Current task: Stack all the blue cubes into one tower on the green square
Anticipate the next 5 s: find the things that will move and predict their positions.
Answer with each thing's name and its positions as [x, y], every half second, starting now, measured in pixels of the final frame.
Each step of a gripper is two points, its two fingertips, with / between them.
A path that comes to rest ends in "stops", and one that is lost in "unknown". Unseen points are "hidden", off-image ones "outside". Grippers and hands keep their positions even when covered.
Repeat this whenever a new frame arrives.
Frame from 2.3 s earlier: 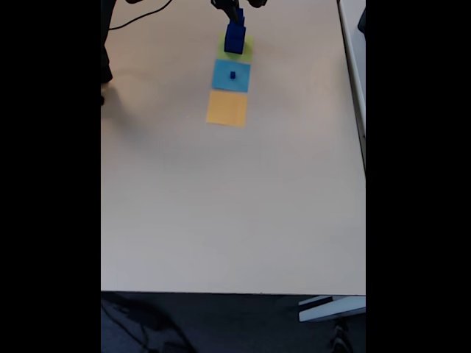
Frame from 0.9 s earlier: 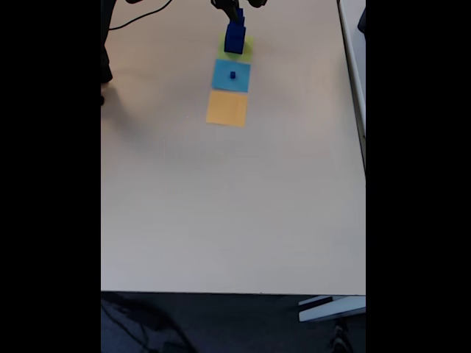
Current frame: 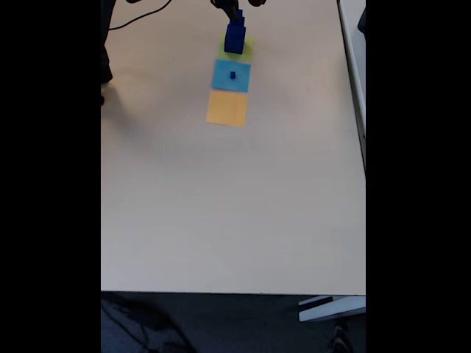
tiny blue cube: [233, 75] [233, 75] [233, 75] [233, 75] [233, 75] [233, 75] [233, 75] [233, 75] [233, 75] [234, 70] [236, 62]
gripper: [239, 12]/[238, 19] [238, 11]/[238, 21] outside/[256, 3] [255, 6]/[261, 18] [252, 36]/[257, 49] [248, 52]/[252, 64] [243, 61]/[247, 72] [236, 70]/[239, 81] [234, 72]/[236, 80] [234, 74]/[234, 75] [238, 61]/[238, 63]

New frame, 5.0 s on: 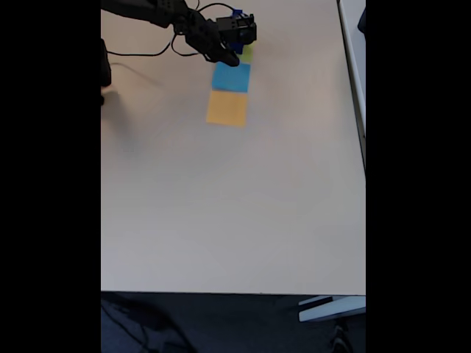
tiny blue cube: [236, 61] [247, 29] [246, 14] [242, 8] stops
gripper: [239, 59]/[240, 61] [252, 23]/[252, 25] [244, 13]/[244, 15] [244, 7]/[244, 9] stops

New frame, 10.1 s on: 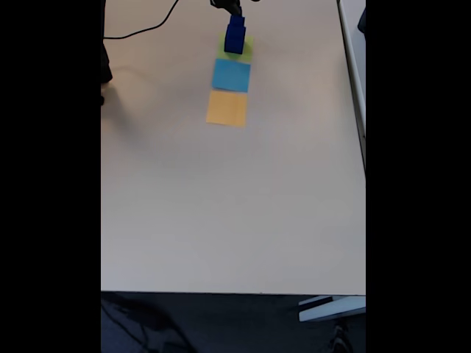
gripper: [240, 11]/[240, 18] [241, 9]/[241, 17] [240, 3]/[241, 11] outside outside [215, 22]/[215, 22] [218, 35]/[218, 35] [225, 34]/[225, 34] [223, 14]/[223, 14] [222, 11]/[222, 11] [225, 6]/[225, 6]

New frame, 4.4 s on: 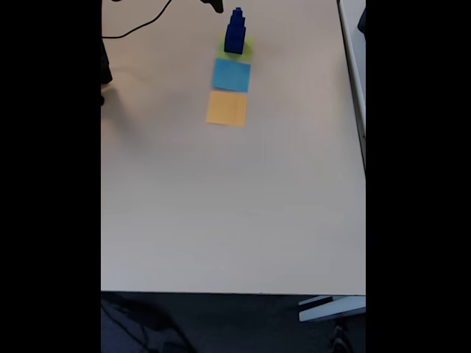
gripper: [223, 11]/[223, 11] [223, 7]/[223, 7] [229, 8]/[229, 8] [233, 10]/[233, 10] [228, 14]/[228, 14] [227, 9]/[227, 9] [215, 30]/[215, 30] [198, 61]/[198, 61] [191, 72]/[191, 72] [184, 82]/[184, 82] [176, 83]/[176, 83]

